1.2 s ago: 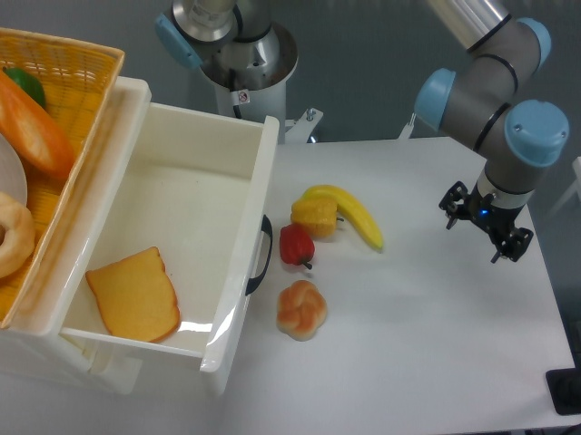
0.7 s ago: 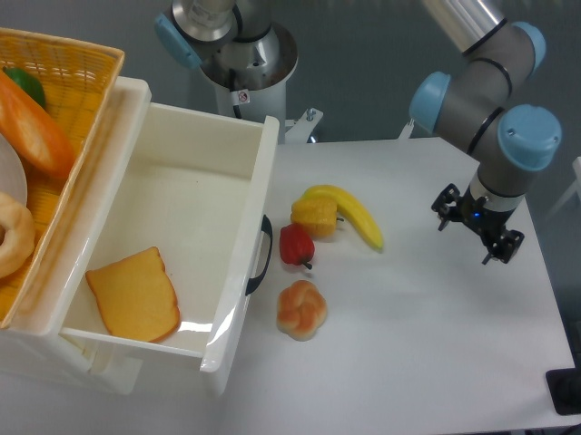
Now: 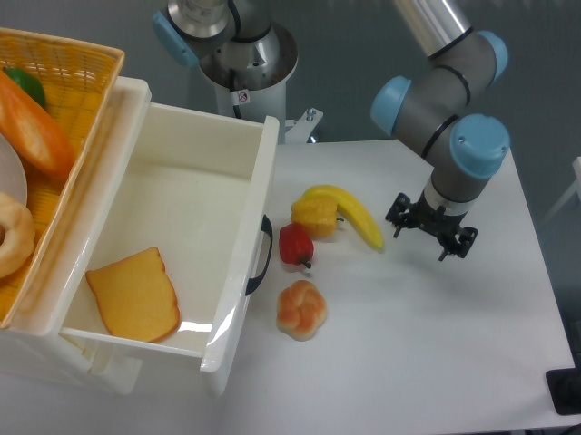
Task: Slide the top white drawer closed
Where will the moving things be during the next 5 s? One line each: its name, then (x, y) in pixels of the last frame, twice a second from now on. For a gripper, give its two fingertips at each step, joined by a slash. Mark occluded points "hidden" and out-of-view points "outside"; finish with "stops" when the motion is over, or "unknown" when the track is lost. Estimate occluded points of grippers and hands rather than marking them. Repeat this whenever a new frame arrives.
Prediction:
white drawer with black handle: (172, 238) (172, 238) (172, 238) (172, 238) (172, 238) (171, 237) (171, 237) (164, 237) (141, 233) (113, 229) (91, 225)
slice of toast: (135, 295) (135, 295) (135, 295) (135, 295) (135, 295) (134, 295) (134, 295) (129, 294) (107, 290) (80, 286) (58, 282)
gripper: (441, 253)/(398, 230) (391, 269)/(376, 264) (324, 279)/(324, 278) (296, 275)/(295, 274) (278, 264)/(277, 264) (274, 260)/(273, 260) (276, 264)/(274, 264) (267, 261)/(266, 261) (244, 255)/(243, 254) (217, 252)/(216, 252) (196, 250)/(195, 249)

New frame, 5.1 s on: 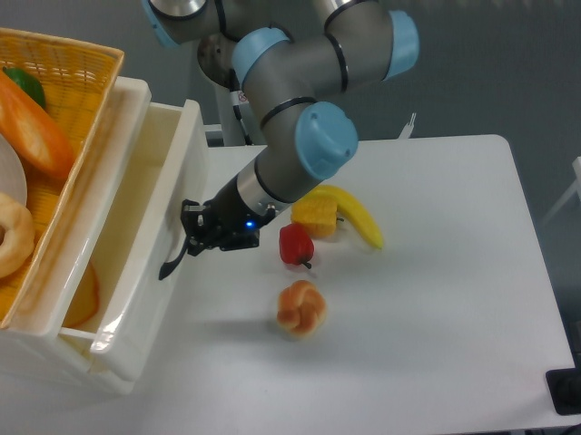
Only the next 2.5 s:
white drawer with black handle: (88, 225) (65, 221) (52, 219) stops
gripper: (193, 250)/(191, 249) (167, 246)/(165, 245) (156, 245)/(154, 244) (187, 258)/(173, 253) (341, 269)/(286, 262) (448, 274)/(394, 263)

